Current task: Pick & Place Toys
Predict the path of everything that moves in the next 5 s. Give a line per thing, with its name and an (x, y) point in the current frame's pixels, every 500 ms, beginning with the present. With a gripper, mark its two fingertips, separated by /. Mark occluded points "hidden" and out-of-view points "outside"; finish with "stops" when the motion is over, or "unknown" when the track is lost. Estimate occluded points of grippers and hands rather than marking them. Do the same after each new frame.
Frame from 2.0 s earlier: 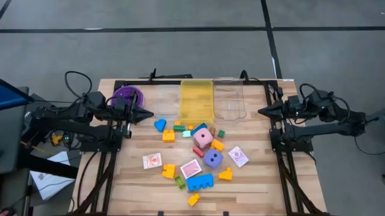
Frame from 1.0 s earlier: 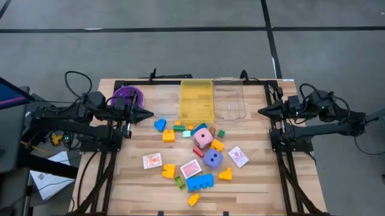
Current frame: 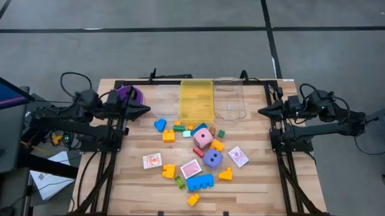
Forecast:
robot's left gripper: (151, 108)/(151, 108) (148, 97)/(148, 97) (140, 68)/(143, 71) (132, 62)/(137, 68) (126, 61)/(131, 71) (117, 60)/(119, 74) (116, 59)/(120, 75) (123, 61)/(128, 77) (128, 62)/(133, 78) (127, 62)/(132, 78) (128, 64)/(133, 81)
robot's right gripper: (257, 111)/(257, 111) (258, 111)/(258, 111) (277, 94)/(277, 94) (290, 87)/(290, 87) (276, 85)/(271, 77) (268, 88)/(263, 72) (253, 92)/(252, 75) (215, 122)/(221, 107) (198, 138)/(208, 126) (191, 139)/(202, 128) (194, 139)/(206, 127)

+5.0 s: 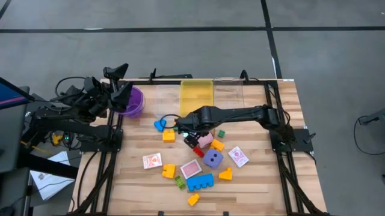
pink die: (203, 138) (203, 138) (203, 139) (204, 140) (204, 141) (204, 142) (206, 137) (211, 124) (215, 112) (225, 104) (228, 104)
robot's right gripper: (194, 139)/(206, 127) (196, 135)/(207, 123) (195, 137)/(205, 125) (197, 142)/(206, 130) (197, 144)/(206, 132) (198, 143)/(204, 136) (198, 142)/(200, 139) (197, 137)/(199, 135) (207, 111)/(208, 111) (225, 87)/(225, 87) (229, 85)/(229, 85)

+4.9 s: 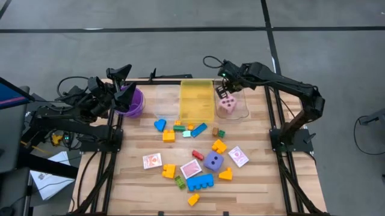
robot's left gripper: (132, 65)/(137, 81) (133, 65)/(138, 81) (133, 65)/(138, 81) (139, 72)/(142, 89) (150, 89)/(150, 106) (163, 109)/(162, 127) (164, 112)/(162, 130) stops
robot's right gripper: (230, 86)/(230, 86) (227, 92)/(227, 92) (224, 102)/(224, 102) (221, 126)/(222, 125) (220, 149)/(227, 141) (220, 163)/(229, 154) (212, 168)/(221, 156) (207, 171)/(215, 158) (215, 165)/(227, 154) (211, 167)/(223, 156) (207, 167)/(220, 157)

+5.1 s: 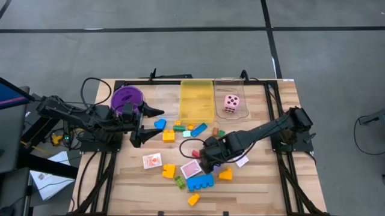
robot's right gripper: (206, 166)/(219, 156) (217, 151)/(232, 143) (230, 149)/(247, 145) (223, 148)/(238, 141) (227, 145)/(242, 136) (224, 143)/(239, 133) (202, 164)/(213, 152) (197, 165)/(206, 153) (205, 164)/(216, 152) (211, 170)/(221, 157) (212, 168)/(221, 155)

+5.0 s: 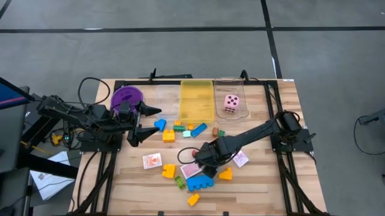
purple die: hidden (211, 161) (210, 161) (208, 163) (208, 163) (212, 158) (229, 107) (232, 101) (232, 107) (229, 109) (228, 110)
robot's right gripper: (212, 168)/(221, 155) (207, 169)/(215, 155) (207, 167)/(214, 155) (208, 164)/(212, 159) (206, 163)/(208, 161) (211, 153)/(212, 151) (231, 103)/(232, 103) (229, 98)/(229, 98) (229, 106)/(229, 105) (229, 112)/(229, 112) (224, 113)/(224, 113)

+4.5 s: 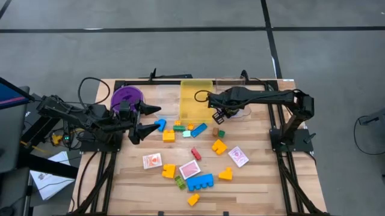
robot's left gripper: (161, 108)/(160, 124) (161, 108)/(160, 125) (161, 109)/(160, 125) (162, 109)/(160, 125) (162, 109)/(160, 125) (162, 109)/(160, 125) (161, 108)/(161, 124) (161, 107)/(161, 123) (161, 107)/(161, 123) (165, 112)/(168, 126) (170, 119)/(175, 135)
robot's right gripper: (229, 112)/(229, 112) (224, 113)/(224, 113) (222, 115)/(222, 115) (219, 116)/(219, 116) (218, 117)/(218, 117) (239, 101)/(239, 101) (250, 99)/(250, 99) (244, 98)/(244, 98) (242, 92)/(242, 92) (243, 95)/(243, 95) (240, 99)/(242, 98)

